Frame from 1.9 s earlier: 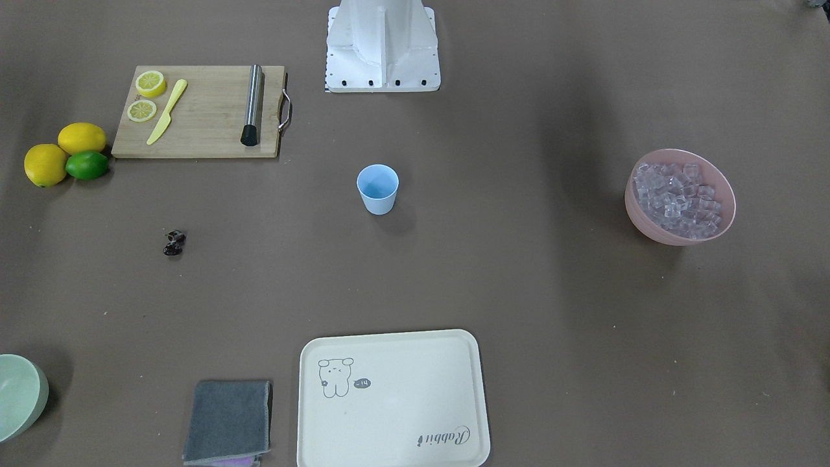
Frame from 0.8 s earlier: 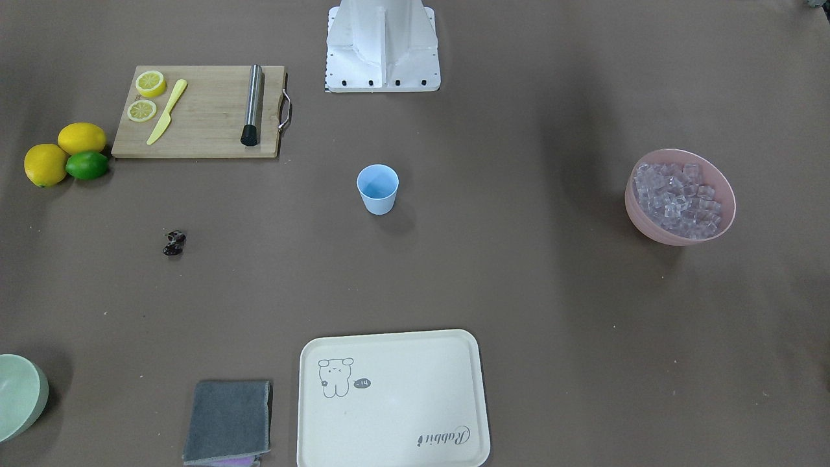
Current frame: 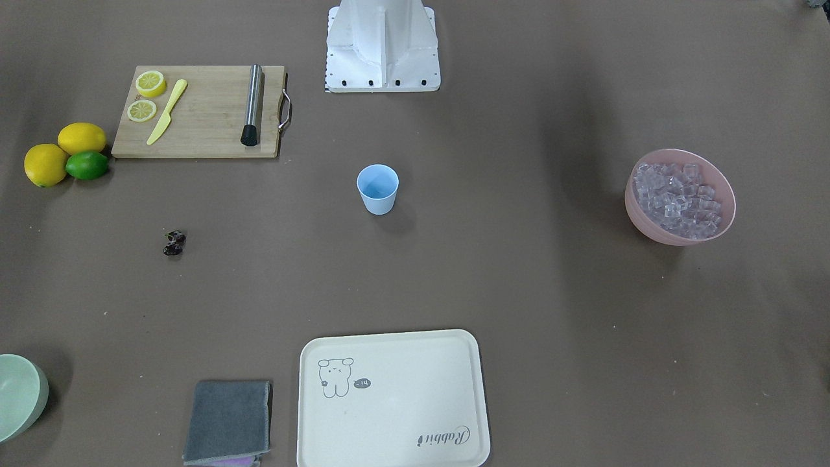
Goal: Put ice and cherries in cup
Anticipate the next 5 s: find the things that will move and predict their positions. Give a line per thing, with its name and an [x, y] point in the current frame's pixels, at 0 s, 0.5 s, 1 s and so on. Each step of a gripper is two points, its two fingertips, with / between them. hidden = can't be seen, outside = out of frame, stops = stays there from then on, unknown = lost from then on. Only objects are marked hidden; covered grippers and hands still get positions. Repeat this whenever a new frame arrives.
robot's left gripper: outside outside outside outside outside [817, 186]/[765, 173] [734, 195]/[688, 179] [698, 206]/[657, 190] [689, 211]/[658, 199] stops

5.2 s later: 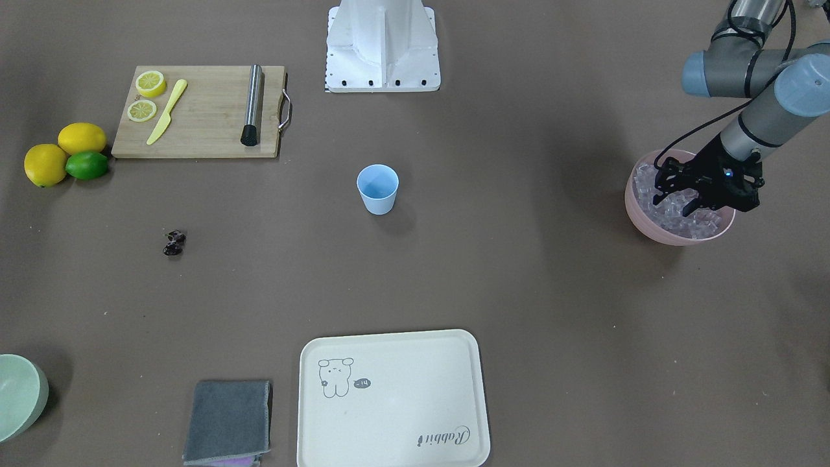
clear ice cube: [669, 206] [669, 202] [669, 198] [674, 194] [636, 194] [532, 193] [465, 179] [398, 166] hidden hidden hidden
robot's left gripper: [683, 213]/[653, 201] [672, 210]/[658, 205] [669, 206]/[656, 201] [688, 192]/[675, 186] [650, 196]/[637, 189] [515, 195]/[502, 188] [417, 177]/[403, 171] [388, 161]/[375, 156] [387, 166]/[372, 161] [410, 172]/[368, 157] [517, 180]/[472, 166]

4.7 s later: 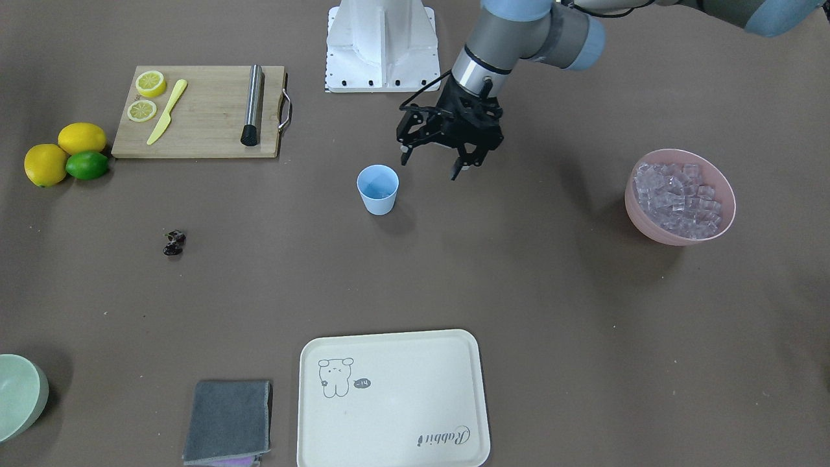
robot's left gripper: [446, 177]/[402, 163] [586, 180]/[539, 167] [689, 175]/[642, 160] [719, 167]/[675, 162] [725, 165]/[691, 173] [724, 166]/[699, 182] [707, 162]/[686, 181] [685, 158]/[662, 180] [678, 167]/[655, 191] [673, 172]/[649, 197] [671, 169]/[646, 194]

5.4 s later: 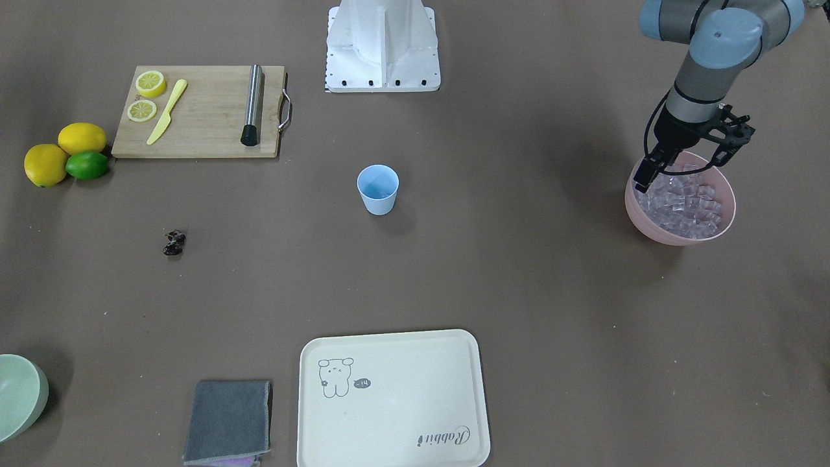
clear ice cube: [645, 183] [641, 182] [639, 180] [638, 178] [643, 176] [660, 173] [597, 173] [461, 172] [421, 170] [384, 169] [382, 178]
robot's left gripper: [665, 165]/[640, 190] [660, 162]/[634, 186] [653, 163]/[629, 185] [646, 171]/[632, 183] [648, 169]/[635, 180] [675, 170]/[660, 181] [630, 176]/[610, 180] [475, 181]/[451, 178] [405, 176]/[382, 171] [393, 175]/[371, 171] [393, 172]/[359, 165]

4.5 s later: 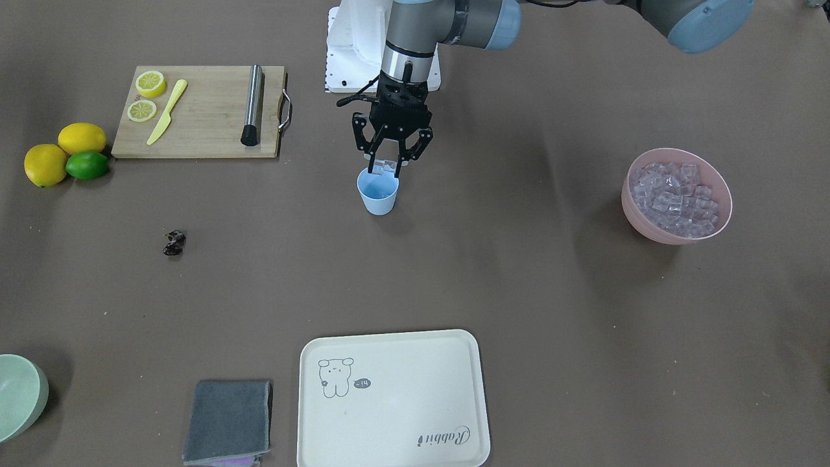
clear ice cube: [384, 169] [382, 177] [381, 186] [380, 193] stops
robot's left gripper: [394, 176]/[372, 172] [392, 172]/[361, 166] [404, 172]/[357, 162] [445, 195]/[393, 187] [512, 220]/[453, 210] [596, 242]/[533, 235] [720, 254]/[649, 246] [767, 249]/[695, 240] [776, 251]/[704, 243] [779, 252]/[707, 244] [784, 249]/[712, 240]
robot's right gripper: outside outside outside outside [17, 196]/outside [96, 226]/[40, 245] [157, 227]/[106, 240] [191, 232]/[142, 241] [197, 236]/[150, 244] [192, 238]/[166, 241] [180, 236]/[179, 236]

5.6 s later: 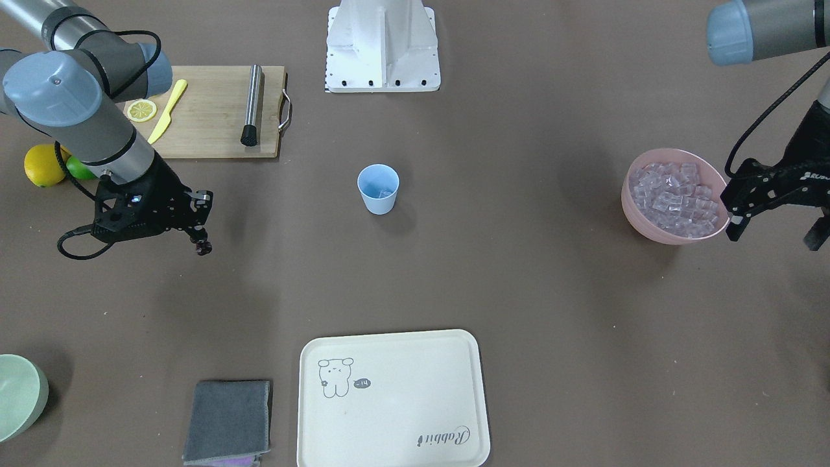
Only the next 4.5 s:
dark cherries: [201, 243] [296, 212] [366, 189] [383, 182] [381, 184] [378, 187] stops
robot's left gripper: [806, 247]/[734, 238] outside/[803, 227] outside outside outside outside outside outside outside outside
robot's right gripper: [206, 235]/[205, 235] [307, 208]/[306, 209] [380, 173]/[379, 174] [390, 170]/[389, 171] [383, 174]/[380, 175] [392, 161]/[364, 170] [304, 168]/[248, 177] [49, 208]/outside outside outside

